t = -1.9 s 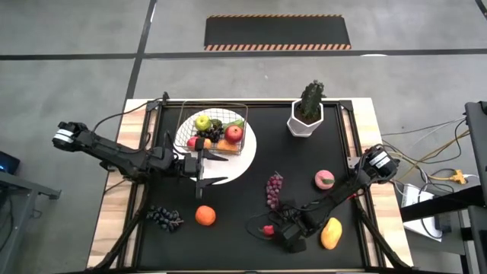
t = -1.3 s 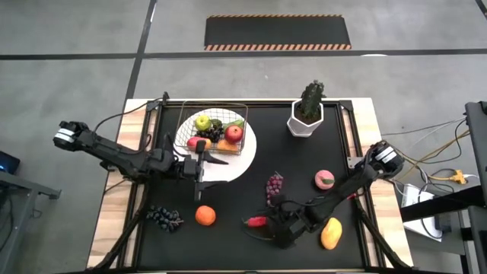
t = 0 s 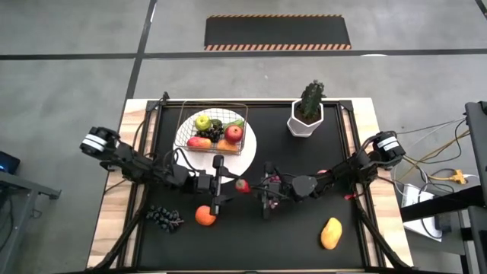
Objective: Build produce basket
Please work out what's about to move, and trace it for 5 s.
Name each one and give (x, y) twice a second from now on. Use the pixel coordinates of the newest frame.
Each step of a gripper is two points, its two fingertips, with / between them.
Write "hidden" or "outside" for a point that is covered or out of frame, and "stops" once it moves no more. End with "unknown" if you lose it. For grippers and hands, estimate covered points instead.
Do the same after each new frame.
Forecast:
red chili pepper: (244, 186) (243, 186) (240, 167) (213, 139) (186, 111) (189, 115) hidden hidden (192, 123) stops
left gripper: (243, 178)/(240, 196) (243, 182)/(242, 190) (240, 161)/(243, 170) (212, 136)/(217, 141) (183, 111)/(191, 111) (185, 115)/(193, 115) (184, 117)/(197, 118) (188, 118)/(203, 123) (204, 131)/(216, 142) (221, 151)/(228, 164) (222, 151)/(228, 164)
right gripper: (248, 183)/(248, 191) (248, 182)/(247, 193) (253, 170)/(250, 192) (257, 170)/(253, 190) (260, 169)/(256, 187) (260, 169)/(256, 187) (260, 170)/(256, 189) (261, 172)/(257, 190) (268, 173)/(266, 192) (289, 173)/(290, 192) (313, 170)/(313, 190)

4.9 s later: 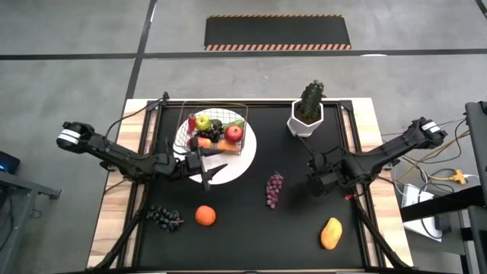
pink peach: hidden hidden (324, 180) (324, 180) (324, 179) (313, 177) (287, 176) (268, 175) (263, 174) stops
left gripper: (222, 151)/(228, 164) (222, 150)/(228, 163) (222, 150)/(228, 163) (222, 150)/(228, 163) (222, 150)/(228, 163) (226, 154)/(229, 169) (235, 165)/(234, 185) (245, 172)/(244, 193) (256, 168)/(256, 190) (261, 166)/(260, 187) (263, 168)/(261, 186)
right gripper: (313, 170)/(312, 190) (316, 170)/(315, 190) (319, 170)/(319, 190) (321, 170)/(321, 189) (321, 170)/(321, 188) (311, 169)/(311, 185) (289, 168)/(287, 180) (272, 168)/(268, 177) (266, 167)/(263, 176) stops

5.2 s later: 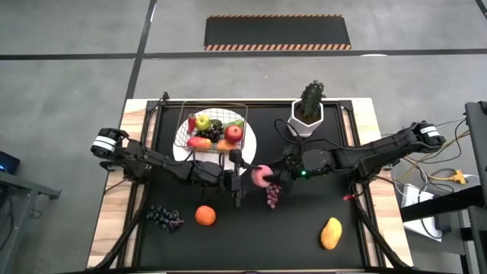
pink peach: (262, 176) (235, 155) (208, 134) (197, 127) (195, 130) (193, 132) (193, 132) (192, 132) (192, 133) (195, 134) (198, 135)
left gripper: (263, 168)/(261, 185) (232, 150)/(238, 162) (202, 131)/(216, 139) (189, 125)/(206, 131) (188, 127)/(204, 134) (186, 129)/(202, 137) (187, 132)/(202, 137) (187, 134)/(201, 137) (187, 137)/(201, 137) (189, 139)/(203, 138) (192, 140)/(207, 139)
right gripper: (267, 165)/(263, 178) (272, 160)/(268, 175) (277, 156)/(273, 171) (279, 154)/(275, 170) (279, 154)/(274, 170) (279, 155)/(274, 170) (278, 157)/(275, 174) (278, 160)/(276, 177) (277, 162)/(276, 181) stops

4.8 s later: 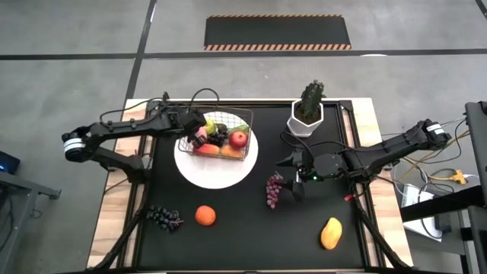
orange: (205, 215) (205, 215) (205, 215) (205, 215) (205, 215) (205, 215) (205, 215) (205, 215) (206, 216) (207, 216) (213, 202)
left gripper: (193, 140)/(206, 139) (190, 140)/(207, 139) (200, 133)/(217, 150) (216, 177)/(222, 188) (211, 202)/(210, 216) (212, 209)/(201, 225) (211, 209)/(200, 225) (211, 209)/(201, 225) (211, 209)/(201, 225) (210, 208)/(203, 224) (214, 193)/(210, 210)

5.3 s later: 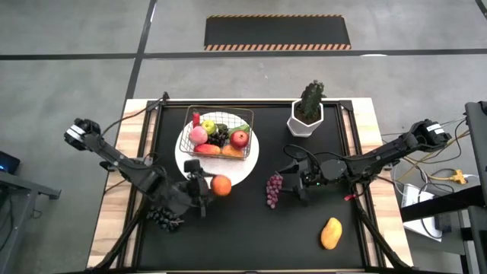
orange: (221, 185) (224, 153) (218, 132) (217, 131) (217, 130) (217, 129) (216, 127) (216, 126) (215, 126) (215, 128) (214, 131)
left gripper: (219, 176)/(218, 194) (216, 147)/(227, 162) (210, 129)/(225, 139) (209, 128)/(225, 137) (209, 127)/(225, 136) (209, 126)/(225, 135) (208, 125)/(225, 133) (207, 124)/(225, 132) (205, 123)/(226, 130) (207, 121)/(227, 132) (217, 132)/(229, 148)

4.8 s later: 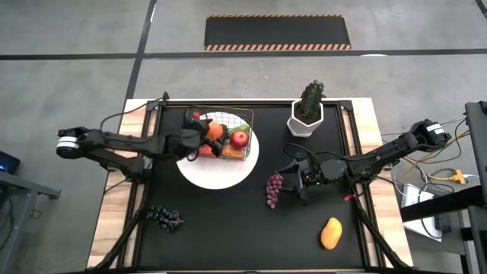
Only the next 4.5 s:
red grape bunch: (273, 190) (273, 190) (273, 190) (273, 190) (273, 190) (273, 190) (273, 190) (274, 188) (271, 185) (261, 179)
left gripper: (210, 119)/(227, 133) (227, 151)/(232, 170) (234, 161)/(238, 181) (234, 162)/(239, 181) (234, 160)/(238, 180) (234, 160)/(238, 180) (234, 159)/(238, 179) (233, 157)/(239, 177) (230, 151)/(236, 173) (218, 139)/(227, 163)
right gripper: (277, 173)/(279, 190) (277, 171)/(279, 189) (276, 171)/(278, 188) (277, 175)/(278, 191) (276, 174)/(277, 191) (275, 178)/(277, 195) (276, 182)/(277, 193) (276, 183)/(277, 190) (273, 180)/(273, 187) (262, 174)/(263, 182)

